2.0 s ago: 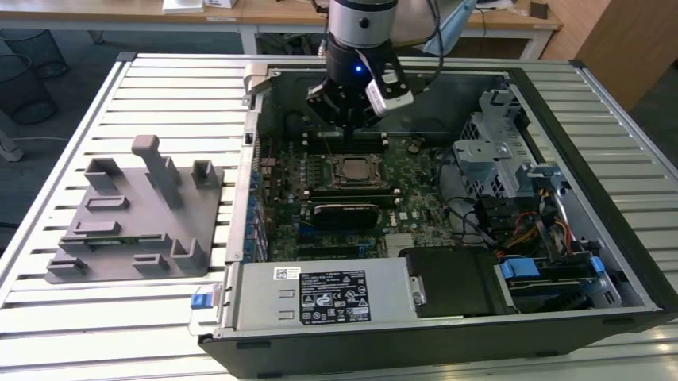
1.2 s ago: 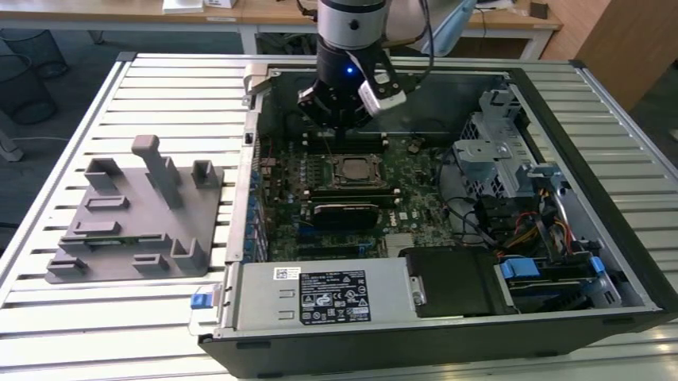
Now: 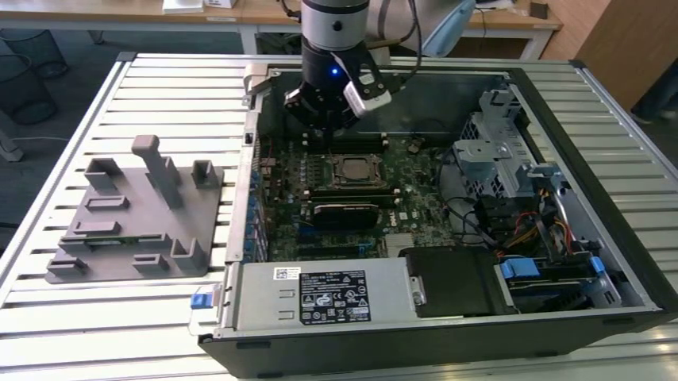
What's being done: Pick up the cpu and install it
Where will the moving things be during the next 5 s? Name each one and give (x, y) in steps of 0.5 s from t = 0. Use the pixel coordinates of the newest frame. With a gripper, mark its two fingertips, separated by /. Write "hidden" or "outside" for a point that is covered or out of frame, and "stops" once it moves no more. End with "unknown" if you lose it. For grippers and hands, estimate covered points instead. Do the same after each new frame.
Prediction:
metal CPU socket lever: (327, 148) (327, 148) (327, 148) (327, 148) (327, 148) (327, 148) (327, 148) (329, 147) (333, 146) (342, 146) (351, 147)
gripper: (327, 151)/(326, 151) (323, 151)/(322, 151) (318, 150)/(318, 150) (317, 146)/(316, 146) (314, 144)/(313, 144) (313, 142)/(313, 142) (313, 141)/(313, 141) (316, 141)/(316, 141) (326, 140)/(326, 140) (333, 141)/(333, 141) (334, 140)/(334, 140)

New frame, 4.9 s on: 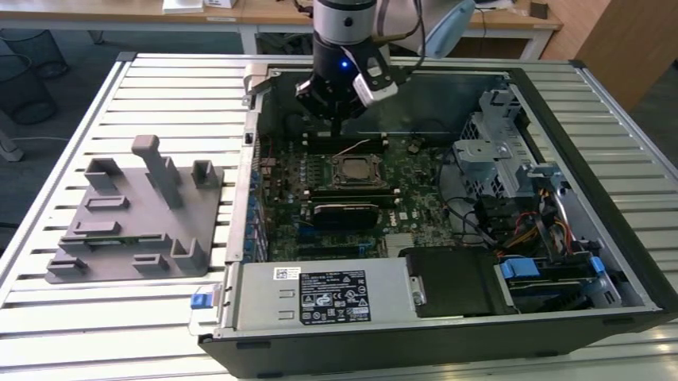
gripper: (334, 140)/(334, 140) (334, 141)/(334, 141) (337, 141)/(337, 141) (338, 144)/(338, 144) (339, 145)/(338, 145) (339, 145)/(339, 145) (341, 145)/(340, 145) (345, 147)/(345, 147) (348, 148)/(348, 148) stops

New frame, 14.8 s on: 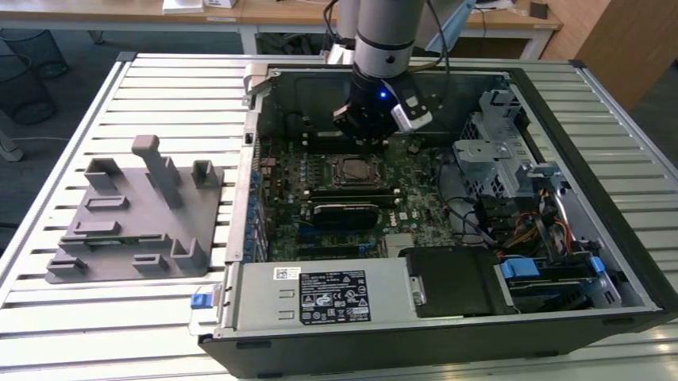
metal CPU socket lever: (374, 170) (374, 170) (374, 170) (374, 170) (374, 170) (374, 170) (374, 170) (374, 170) (374, 170) (367, 173) (359, 176)
gripper: (363, 157)/(363, 157) (364, 158)/(364, 158) (364, 159)/(364, 159) (365, 160)/(365, 160) (366, 163)/(365, 163) (366, 164)/(366, 164) (367, 157)/(367, 157) (368, 154)/(368, 154) (369, 160)/(369, 160) (370, 166)/(370, 166) (371, 170)/(370, 170)

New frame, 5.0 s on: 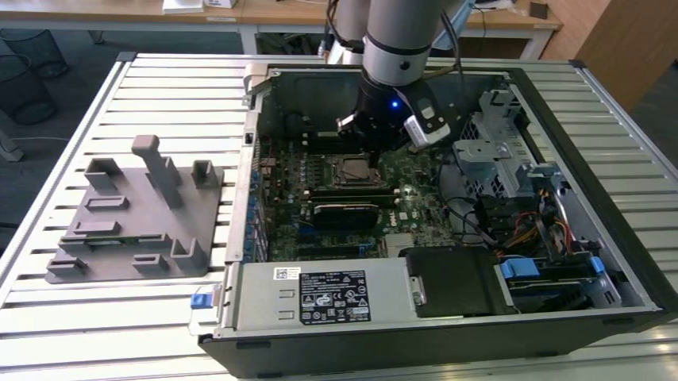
gripper: (371, 170)/(370, 170) (370, 174)/(370, 174) (369, 178)/(369, 178) (366, 180)/(365, 180) (358, 182)/(358, 182) (351, 183)/(350, 183) (350, 184)/(350, 184) (348, 185)/(348, 185) (343, 186)/(343, 186) (341, 189)/(340, 189) (339, 192)/(338, 192)

